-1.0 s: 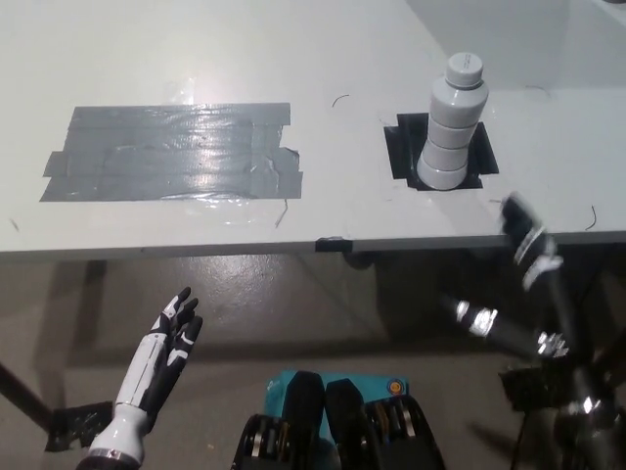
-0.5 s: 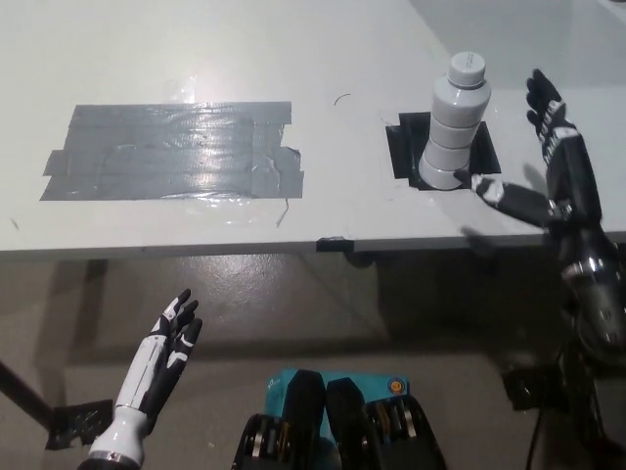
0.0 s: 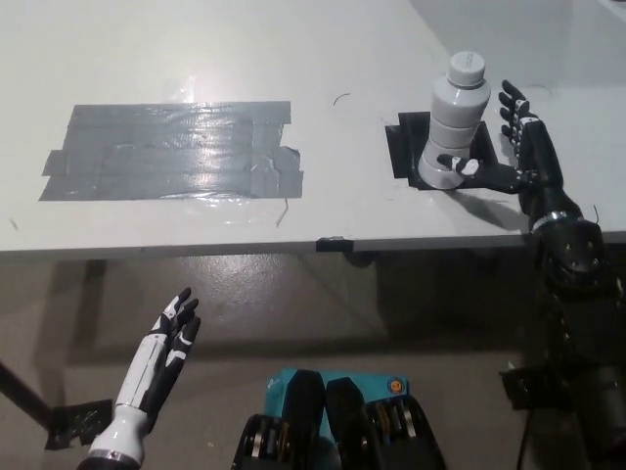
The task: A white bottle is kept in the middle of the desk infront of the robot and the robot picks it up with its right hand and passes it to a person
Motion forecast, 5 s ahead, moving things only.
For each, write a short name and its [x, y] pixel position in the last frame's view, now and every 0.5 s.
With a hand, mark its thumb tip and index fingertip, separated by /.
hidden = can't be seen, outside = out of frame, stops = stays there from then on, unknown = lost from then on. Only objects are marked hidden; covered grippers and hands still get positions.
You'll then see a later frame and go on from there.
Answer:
white bottle: [454, 121] [454, 121] [450, 117] [467, 102] [436, 45] [370, 64] [361, 94] [358, 89] hidden hidden hidden
left robot hand: [197, 318]/[188, 289] [198, 317]/[189, 287] [200, 313]/[191, 283] [201, 308]/[192, 278] [203, 306]/[192, 275] [206, 306]/[192, 274] [208, 306]/[192, 273] [209, 305]/[193, 272] [211, 304]/[195, 270] [210, 304]/[196, 272] [211, 307]/[196, 277]
right robot hand: [438, 159]/[505, 81] [425, 162]/[482, 102] [419, 148]/[464, 107] [436, 121]/[480, 99] [403, 50]/[461, 23] [346, 85]/[392, 49] [342, 117]/[382, 81] [335, 112]/[375, 72] [321, 107]/[359, 43] [347, 121]/[389, 37] [402, 203]/[467, 126]
human hand: outside outside outside outside outside outside [381, 33]/[325, 58] [376, 50]/[328, 63] outside outside outside

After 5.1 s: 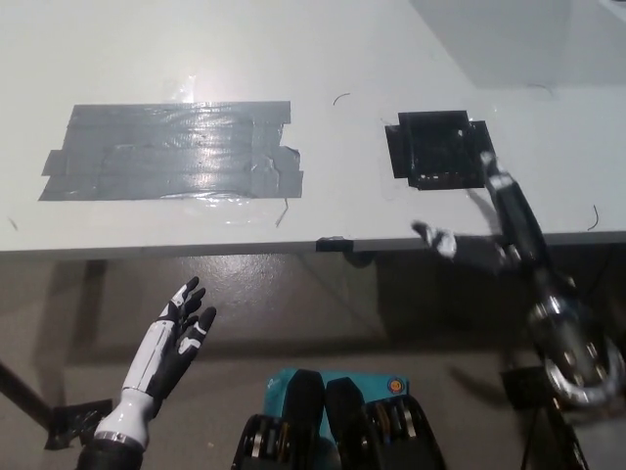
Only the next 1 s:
right robot hand: [413, 226]/[484, 154] [442, 315]/[488, 223] [446, 350]/[476, 261]

